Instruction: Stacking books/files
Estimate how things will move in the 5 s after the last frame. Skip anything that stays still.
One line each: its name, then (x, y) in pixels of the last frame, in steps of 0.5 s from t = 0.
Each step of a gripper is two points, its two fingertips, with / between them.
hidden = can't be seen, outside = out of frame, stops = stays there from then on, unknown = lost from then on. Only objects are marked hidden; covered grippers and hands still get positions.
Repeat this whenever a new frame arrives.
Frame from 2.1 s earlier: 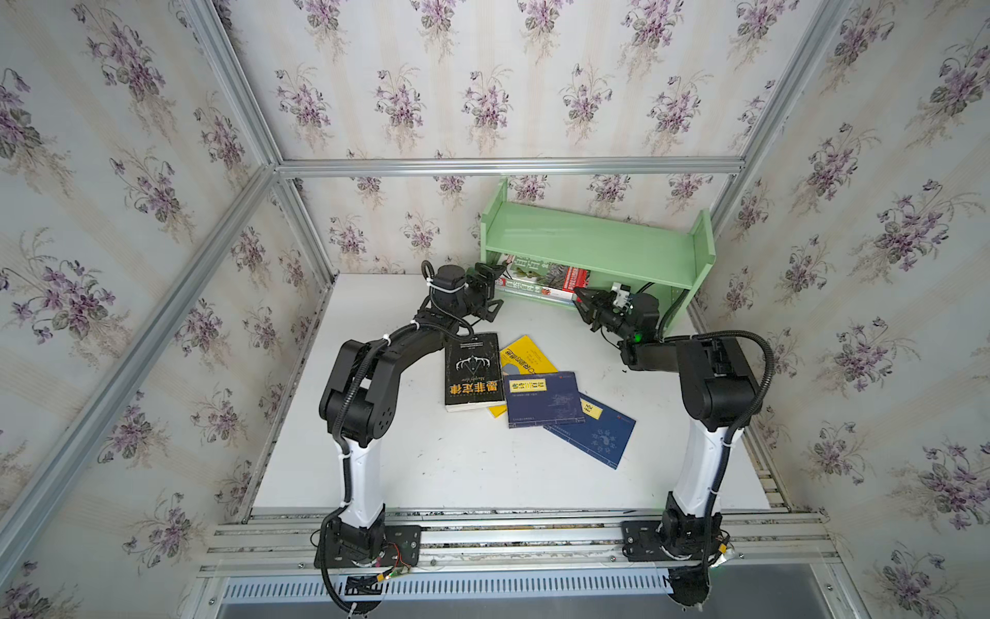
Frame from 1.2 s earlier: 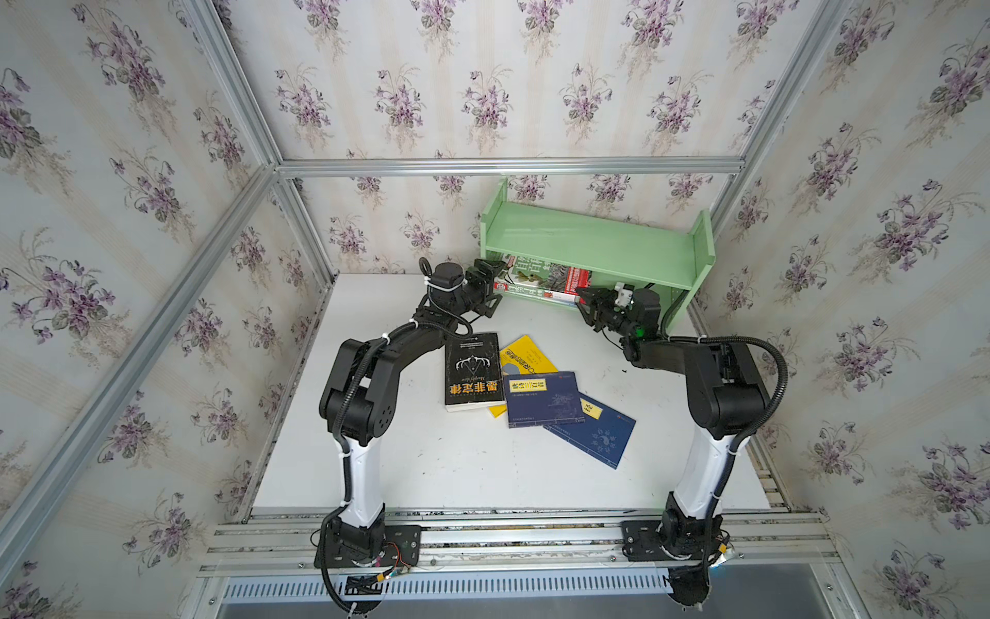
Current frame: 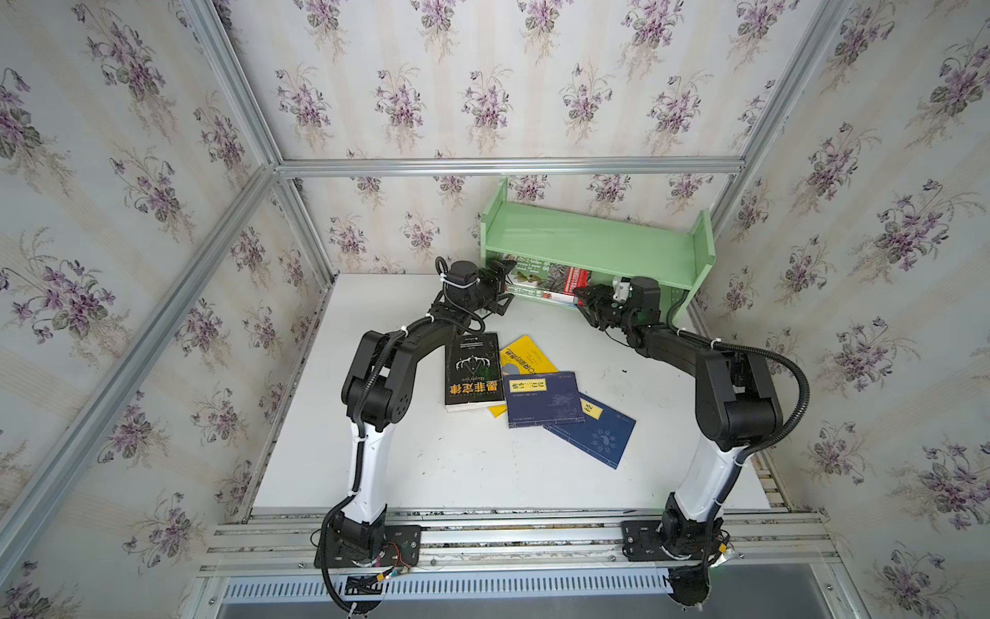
black book with orange title: (473, 370) (473, 370) (473, 370) (473, 370) (473, 370) (473, 370) (473, 370) (471, 373) (461, 377) (432, 387) (432, 387)
robot's left gripper: (513, 294)/(516, 262) (511, 292)/(513, 261) (511, 291)/(511, 259) (511, 289)/(511, 258) (511, 290)/(511, 259) (511, 293)/(512, 261) (500, 324)/(510, 295) (506, 350)/(528, 327) (491, 365)/(518, 345) (456, 368)/(487, 348) (397, 396)/(425, 369)
robot's right gripper: (575, 290)/(578, 303) (574, 293)/(580, 306) (574, 293)/(580, 306) (576, 292)/(581, 306) (578, 296)/(582, 308) (587, 294)/(592, 308) (592, 316)/(603, 332) (599, 347)/(619, 366) (609, 369)/(631, 390) (594, 369)/(616, 388) (517, 366)/(543, 375)

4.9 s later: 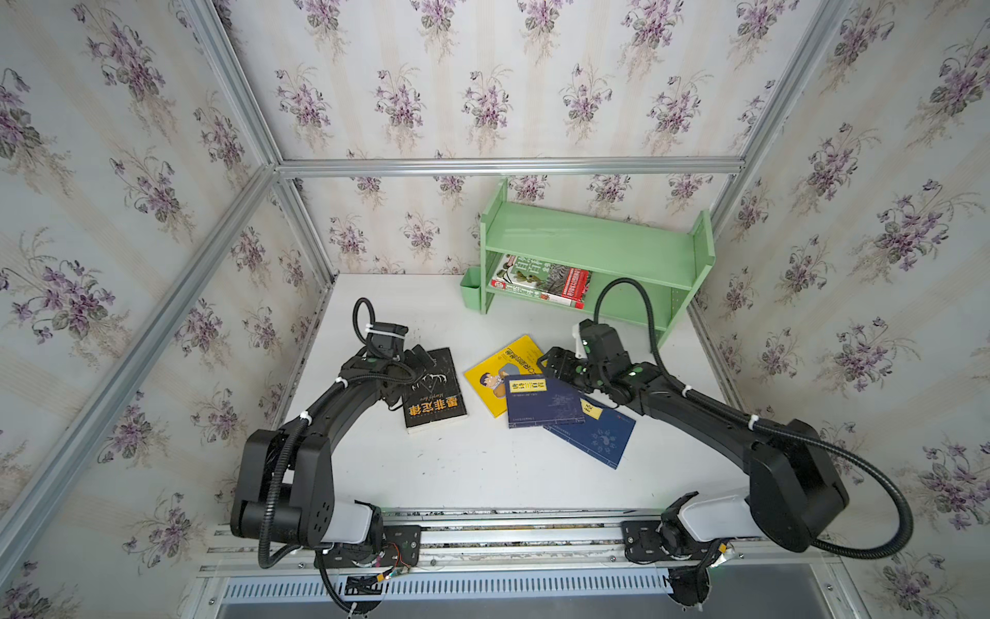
black book with orange title: (432, 387) (432, 387) (433, 386) (441, 371) (450, 328) (479, 275) (521, 226) (537, 214) (542, 210) (550, 224) (558, 246)
robot's left gripper: (403, 390)/(431, 363) (402, 404)/(428, 377) (407, 404)/(433, 378) (421, 398)/(442, 371) (410, 389)/(429, 360) (399, 325)/(409, 300) (469, 289)/(469, 272) (516, 268)/(520, 245) (535, 247)/(535, 241) (529, 250)/(529, 246) (533, 292)/(534, 289)
robot's right gripper: (537, 363)/(562, 373) (463, 384)/(487, 388) (441, 396)/(463, 400) (445, 382)/(453, 386) (453, 374)/(456, 376) (490, 289)/(493, 292) (521, 257)/(523, 260) (543, 240)/(545, 243) (542, 241)/(543, 245) (582, 234)/(586, 254) (626, 250)/(628, 272)

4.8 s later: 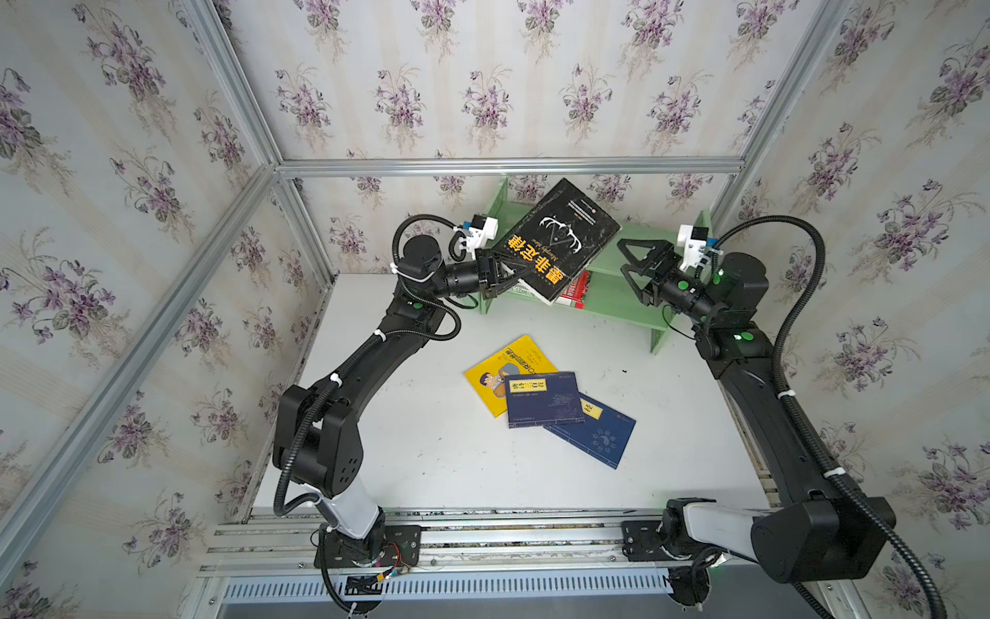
black book with orange title: (555, 238) (561, 257) (567, 275) (574, 256) (568, 225) (542, 227) stops
robot's left gripper: (533, 269)/(534, 266) (531, 300)/(531, 298) (530, 295)/(530, 291) (494, 266)/(501, 240) (473, 289)/(483, 262) (474, 295)/(484, 268) (481, 281)/(491, 253) (484, 273)/(493, 243) (488, 269)/(497, 239) (490, 268)/(500, 237) (495, 265)/(504, 234)
robot's right gripper: (620, 242)/(622, 266) (617, 267)/(616, 283) (611, 271)/(609, 275) (615, 256)/(613, 260) (602, 231)/(602, 235) (569, 232)/(570, 236) stops

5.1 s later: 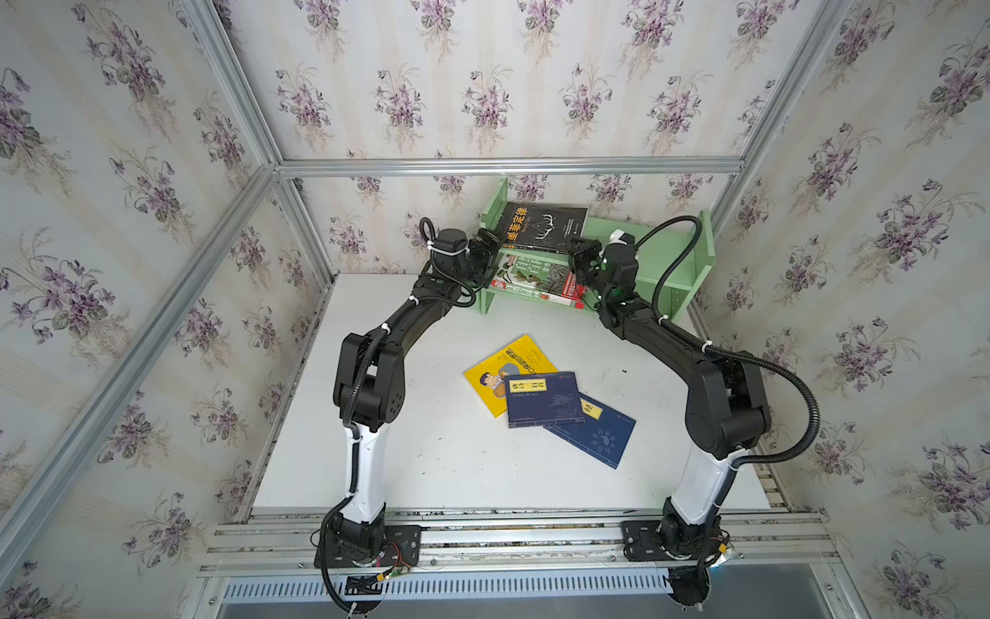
robot's right gripper: (569, 236)/(569, 241) (569, 235)/(569, 239) (566, 239)/(567, 244) (567, 243)/(568, 248) (572, 242)/(572, 247) (571, 243)/(571, 247) (571, 238)/(573, 249) (588, 235)/(592, 250) (579, 234)/(583, 245) (580, 232)/(584, 244) (600, 227)/(610, 241)

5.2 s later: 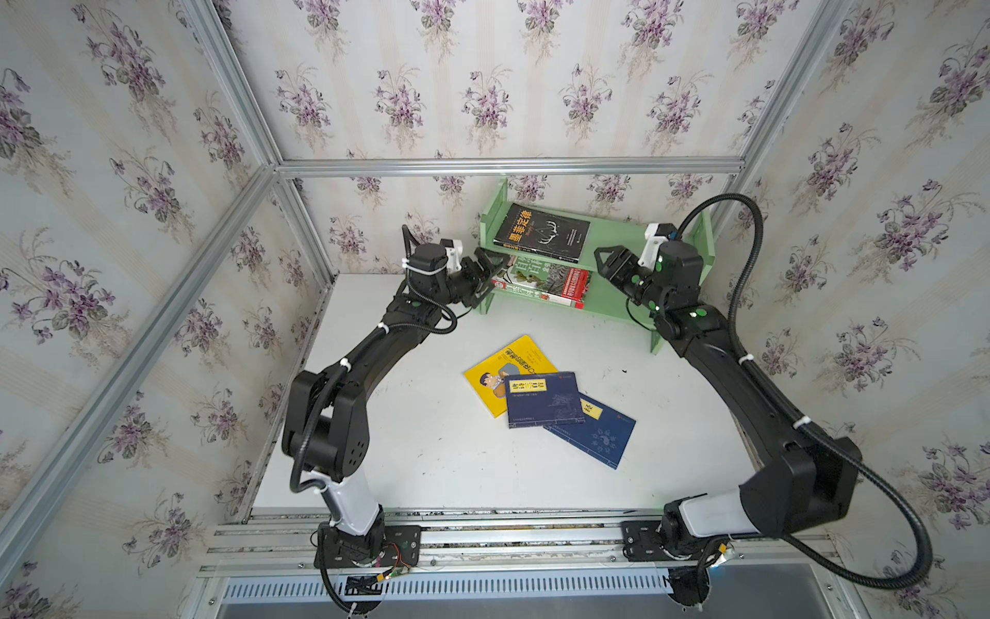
yellow cartoon book: (512, 374) (512, 374) (512, 374) (512, 374) (500, 370) (468, 359) (459, 364) stops
robot's left gripper: (494, 283)/(508, 257) (465, 374)/(490, 354) (462, 399)/(486, 374) (470, 396)/(491, 369) (470, 386)/(490, 359) (422, 347)/(439, 319) (407, 404)/(422, 370) (418, 415)/(428, 379) (429, 401)/(437, 368) (419, 391)/(427, 360) (421, 396)/(429, 364)
robot's right gripper: (595, 250)/(611, 263) (567, 340)/(594, 349) (545, 351)/(572, 357) (533, 357)/(557, 361) (513, 352)/(534, 355) (478, 366)/(497, 367) (453, 352)/(474, 349) (444, 354)/(468, 348) (443, 362)/(461, 356) (438, 387)/(452, 383) (444, 349)/(465, 344)

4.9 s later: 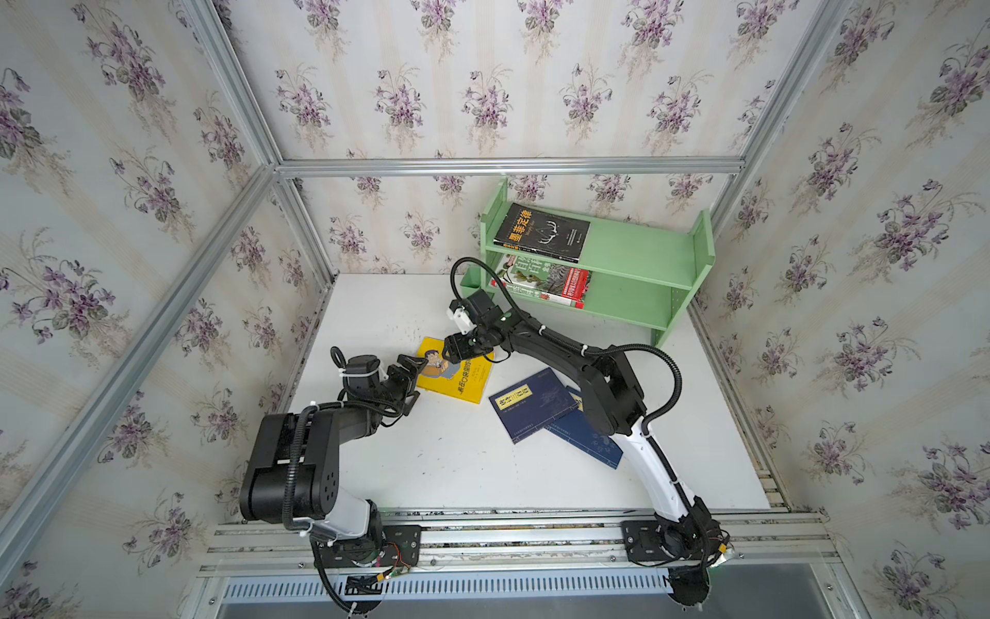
yellow cartoon book: (453, 370) (456, 370) (456, 370) (453, 365) (449, 368) (442, 366) (431, 337) (436, 265) (499, 218) (524, 209) (530, 206)
robot's left gripper: (419, 393)/(428, 362) (431, 393)/(441, 362) (435, 389)/(445, 358) (436, 372)/(442, 344) (435, 377)/(441, 356) (435, 382)/(437, 375) (425, 343)/(427, 337) (432, 269)/(436, 264) (502, 220)/(505, 216) (522, 218)/(526, 213) (529, 216)/(532, 212)
robot's right gripper: (443, 356)/(462, 351) (447, 353)/(463, 349) (450, 357)/(465, 353) (439, 364)/(454, 362) (438, 367)/(452, 366) (442, 366)/(458, 365) (458, 308)/(480, 307) (543, 283)/(564, 300) (561, 264)/(568, 283) (550, 251)/(551, 266) (547, 248)/(547, 254)

